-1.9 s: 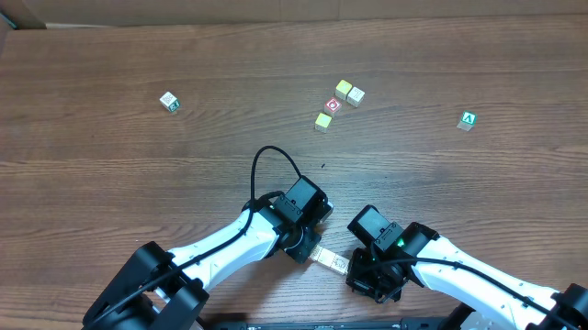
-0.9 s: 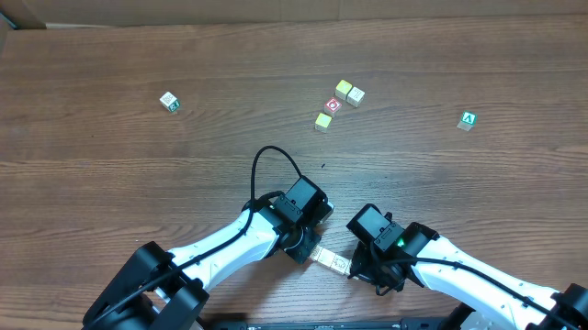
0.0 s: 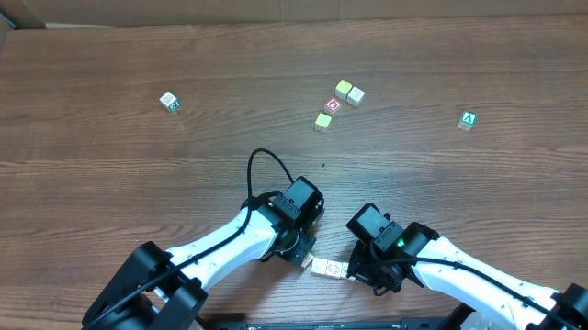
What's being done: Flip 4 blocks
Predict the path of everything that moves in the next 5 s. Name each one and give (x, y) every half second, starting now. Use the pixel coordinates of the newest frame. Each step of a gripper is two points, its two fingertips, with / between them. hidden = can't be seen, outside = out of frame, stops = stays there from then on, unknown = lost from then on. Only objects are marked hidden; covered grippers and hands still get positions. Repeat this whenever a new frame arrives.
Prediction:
wooden block with yellow side: (305, 258) (306, 259) (307, 259) (308, 259) (308, 256) (309, 252) (308, 249) (306, 245) (305, 243) stops
pale wooden block: (320, 267) (320, 266) (321, 266) (322, 265) (322, 262) (322, 259) (320, 256) (317, 253) (316, 252) stops
wooden block with round drawing: (334, 270) (335, 270) (336, 270) (336, 270) (336, 267) (335, 266) (332, 264) (329, 261) (328, 261) stops
wooden block with hammer drawing: (349, 271) (350, 272) (350, 273) (351, 274) (350, 273) (348, 272) (345, 271) (342, 270) (340, 270) (338, 270) (335, 271)
robot's left gripper: (295, 252)/(295, 252) (293, 258)/(293, 258) (296, 261)/(296, 261) (298, 259)/(298, 259) (299, 254)/(299, 254) (299, 251)/(299, 251) (298, 244)/(298, 244) (298, 241)/(298, 241) (298, 240)/(298, 240) (296, 238)/(296, 238) (297, 233)/(297, 233)
robot's right gripper: (360, 276)/(360, 276) (360, 276)/(360, 276) (360, 276)/(360, 276) (359, 276)/(359, 276) (358, 275)/(358, 275) (356, 275)/(356, 275) (352, 274)/(352, 274) (350, 274)/(350, 274) (348, 275)/(348, 275) (344, 276)/(344, 276) (340, 278)/(340, 278)

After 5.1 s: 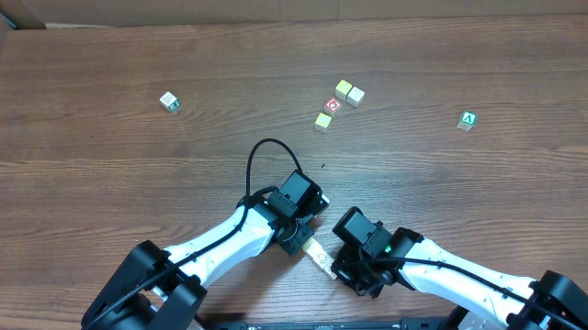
wooden block with round drawing: (323, 260) (322, 259) (321, 258) (320, 257) (318, 256) (317, 256) stops
wooden block with hammer drawing: (334, 271) (332, 271) (330, 270) (328, 270) (325, 269) (323, 269) (322, 270) (322, 270) (320, 269) stops
robot's left gripper: (297, 232)/(297, 232) (299, 228)/(299, 228) (301, 225)/(301, 225) (301, 224)/(301, 224) (302, 220)/(302, 220) (303, 219)/(303, 219) (303, 219)/(303, 219) (303, 219)/(303, 219) stops
robot's right gripper: (340, 278)/(340, 278) (338, 279)/(338, 279) (336, 279)/(336, 279) (334, 279)/(334, 279) (330, 280)/(330, 280) (329, 280)/(329, 280) (329, 280)/(329, 280) (328, 279)/(328, 279) (326, 281)/(326, 281) stops

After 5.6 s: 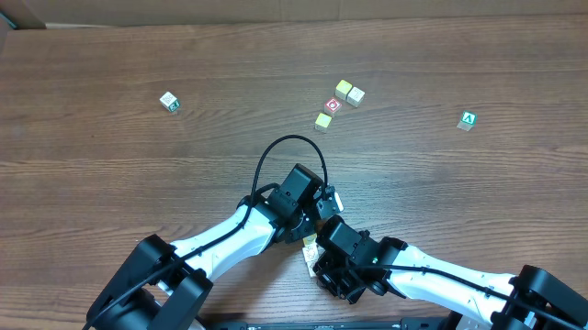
robot's left gripper: (306, 215)/(306, 215) (307, 214)/(307, 214) (308, 212)/(308, 212) (308, 213)/(308, 213) (309, 214)/(309, 214) (308, 206)/(308, 206) (290, 197)/(290, 198) (283, 209)/(283, 209) (289, 219)/(289, 219) (290, 222)/(290, 222) (290, 224)/(290, 224)
robot's right gripper: (320, 281)/(320, 281) (320, 281)/(320, 281) (320, 281)/(320, 281) (317, 283)/(317, 283) (318, 281)/(318, 281) (320, 282)/(320, 282) (328, 276)/(328, 276) (334, 241)/(334, 241) (328, 233)/(328, 233) (324, 229)/(325, 229) (320, 231)/(320, 231)

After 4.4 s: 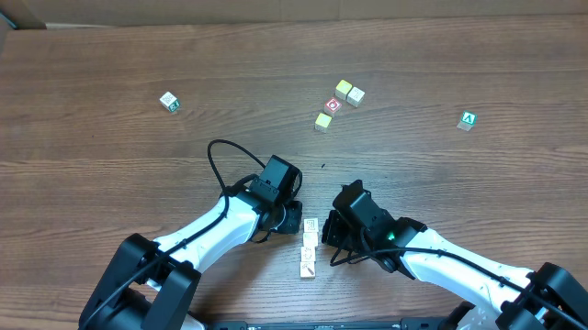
robot's left gripper: (290, 222)/(290, 222) (290, 224)/(290, 224) (290, 224)/(290, 224) (290, 224)/(290, 224) (290, 224)/(290, 224) (290, 224)/(290, 224) (290, 224)/(290, 224) (291, 223)/(291, 223) (300, 206)/(300, 206) (303, 212)/(303, 212) (300, 212)/(300, 212)

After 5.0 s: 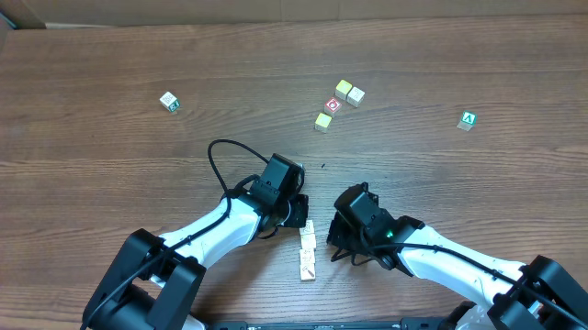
robot's left gripper: (300, 212)/(300, 212) (293, 206)/(293, 206) (291, 206)/(291, 206) (291, 206)/(291, 206) (290, 206)/(291, 206) (290, 206)/(291, 206) (283, 206)/(283, 206) (256, 177)/(256, 177) (188, 196)/(189, 196) (121, 265)/(122, 265) (97, 294)/(153, 283)
robot's right gripper: (334, 233)/(334, 233) (325, 241)/(325, 241) (321, 242)/(321, 242) (317, 244)/(317, 244) (316, 243)/(316, 243) (319, 243)/(319, 243) (329, 238)/(329, 238) (369, 203)/(369, 203) (387, 158)/(395, 159) (408, 162)/(469, 170) (414, 175)/(476, 183)

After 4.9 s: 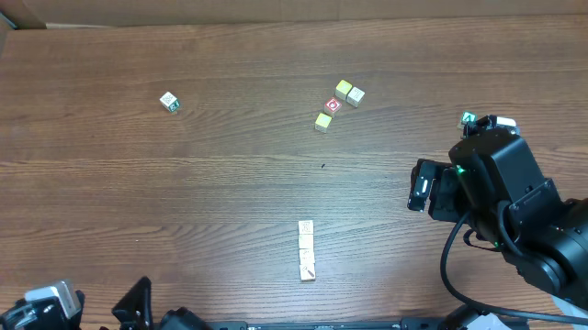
robot's left gripper: (90, 292)/(148, 280) (105, 295)/(161, 287) (107, 295)/(163, 288) (107, 295)/(163, 288) (109, 295)/(164, 288) (109, 295)/(164, 288) (109, 295)/(164, 288) (109, 295)/(164, 288) (109, 295)/(164, 288) (109, 295)/(164, 288) (127, 240)/(184, 241)
robot's right gripper: (415, 175)/(477, 183) (409, 174)/(470, 182) (408, 174)/(469, 182) (412, 176)/(474, 184) (461, 176)/(518, 176) (413, 190)/(456, 183) stops

